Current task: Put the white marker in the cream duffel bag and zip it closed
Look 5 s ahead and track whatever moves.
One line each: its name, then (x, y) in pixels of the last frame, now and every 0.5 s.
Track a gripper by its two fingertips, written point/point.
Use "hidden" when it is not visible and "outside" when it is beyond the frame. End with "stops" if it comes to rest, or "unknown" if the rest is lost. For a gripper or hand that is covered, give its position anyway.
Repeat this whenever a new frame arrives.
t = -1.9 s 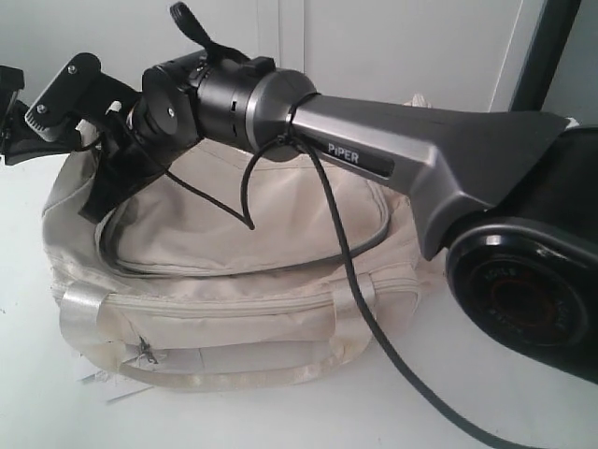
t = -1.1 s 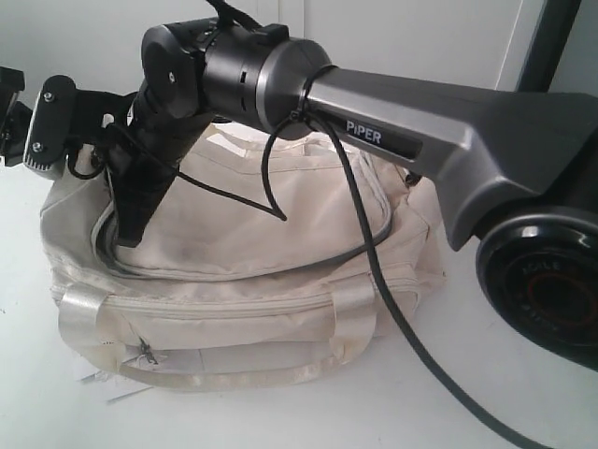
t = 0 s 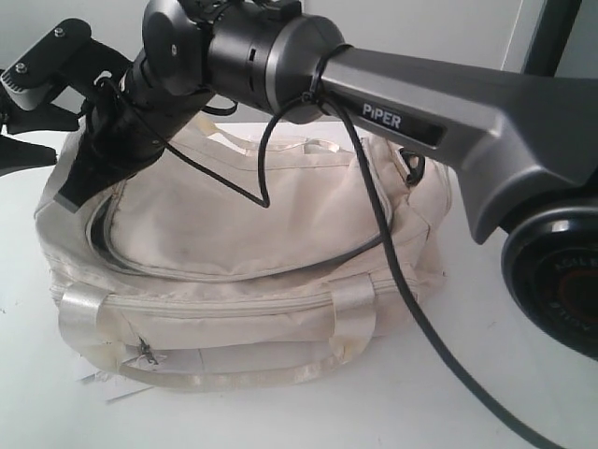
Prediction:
left gripper: (79, 122)/(58, 156) (71, 101)/(48, 138) (95, 126)/(92, 138) stops
right gripper: (98, 178)/(112, 178) (98, 178)/(112, 178) (98, 178)/(112, 178) (96, 181)/(110, 181) (94, 185)/(107, 185) (93, 186)/(107, 186) (92, 190)/(104, 190) (81, 210)/(95, 210) (75, 196)/(88, 196) (81, 207)/(94, 207) (86, 197)/(99, 197)

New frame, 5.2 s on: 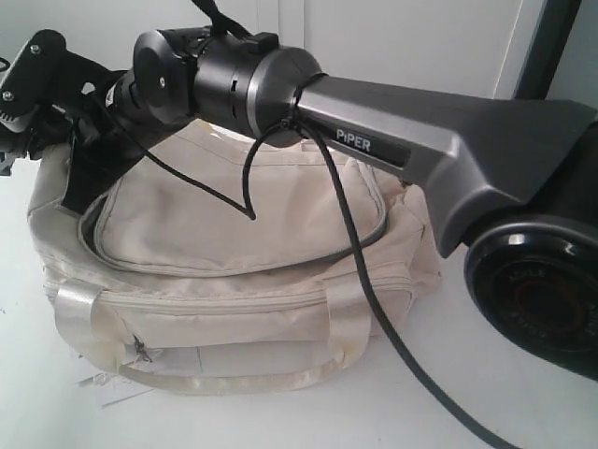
right gripper: (86, 183)/(99, 183) (83, 195)/(96, 195) (79, 176)/(92, 176) (71, 193)/(84, 193) (69, 200)/(83, 200) (71, 214)/(84, 214) (78, 214)/(91, 214) (81, 212)/(94, 212) (87, 220)/(101, 220) (93, 230)/(108, 230) (94, 225)/(104, 225)

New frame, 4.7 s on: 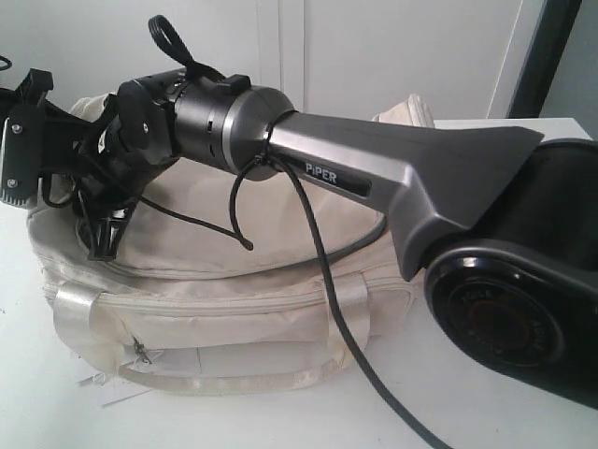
right gripper: (92, 226)/(107, 226) (95, 224)/(103, 224) (89, 212)/(95, 212) (84, 212)/(89, 212) (81, 220)/(86, 220) (81, 226)/(86, 226) (82, 228)/(88, 228) (82, 229)/(88, 229) (82, 236)/(88, 236) (84, 241)/(89, 241) (86, 248)/(92, 248)

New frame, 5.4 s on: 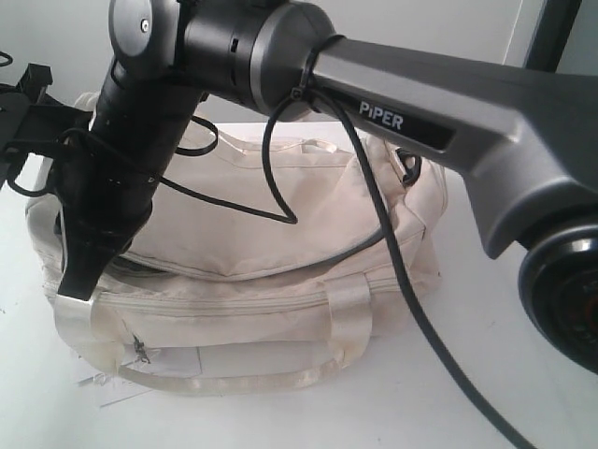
left gripper: (95, 131)/(93, 138) (95, 131)/(93, 138) (95, 131)/(93, 138) (95, 131)/(93, 138) (95, 131)/(93, 138) (95, 131)/(93, 138) (95, 131)/(93, 138) (95, 131)/(93, 138) (93, 128)/(90, 140) (75, 118)/(63, 149) (42, 120)/(23, 159)
right gripper: (88, 251)/(93, 251) (90, 249)/(95, 249) (92, 248)/(97, 248) (93, 248)/(99, 248) (95, 251)/(101, 251) (97, 253)/(102, 253) (106, 260)/(112, 260) (123, 268)/(128, 268) (140, 270)/(146, 270) (142, 271)/(148, 271) (137, 268)/(143, 268)

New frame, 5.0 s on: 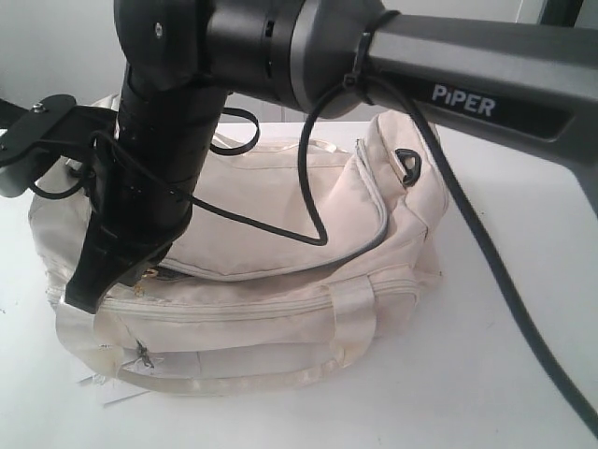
left gripper: (42, 120)/(23, 159) (93, 206)/(70, 241) (85, 214)/(75, 233) (79, 219)/(78, 228) stops
right gripper: (137, 268)/(143, 268) (136, 268)/(142, 268) (134, 266)/(140, 266) (140, 267)/(145, 267) (148, 269)/(154, 269) (150, 268)/(156, 268) (157, 269)/(162, 269) (168, 273)/(174, 273) (178, 274)/(184, 274) (199, 274)/(204, 274) (223, 271)/(228, 271)

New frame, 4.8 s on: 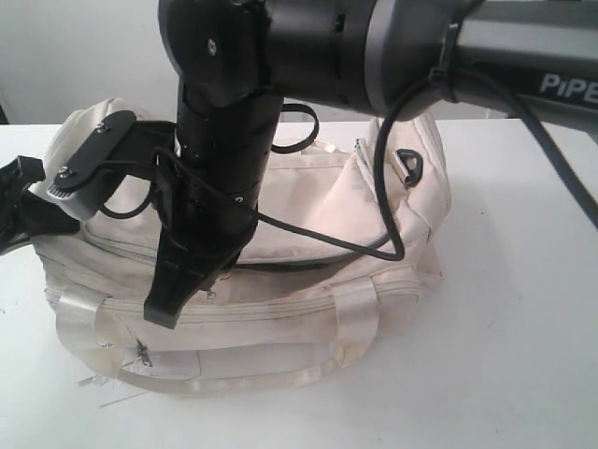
left gripper: (79, 219)/(78, 228) (78, 218)/(78, 228) (78, 218)/(78, 228) (77, 217)/(77, 228) (76, 217)/(76, 227) (76, 216)/(76, 227) (76, 216)/(76, 227) (76, 216)/(76, 227) (73, 220)/(73, 231) (43, 166)/(45, 179) (174, 168)/(196, 209)
right gripper: (211, 271)/(217, 271) (240, 270)/(246, 270) (268, 272)/(274, 272) (284, 258)/(289, 258) (299, 244)/(305, 244) (320, 238)/(325, 238) (343, 236)/(349, 236) (365, 224)/(371, 224) (356, 227)/(362, 227) (343, 223)/(349, 223) (338, 196)/(344, 196)

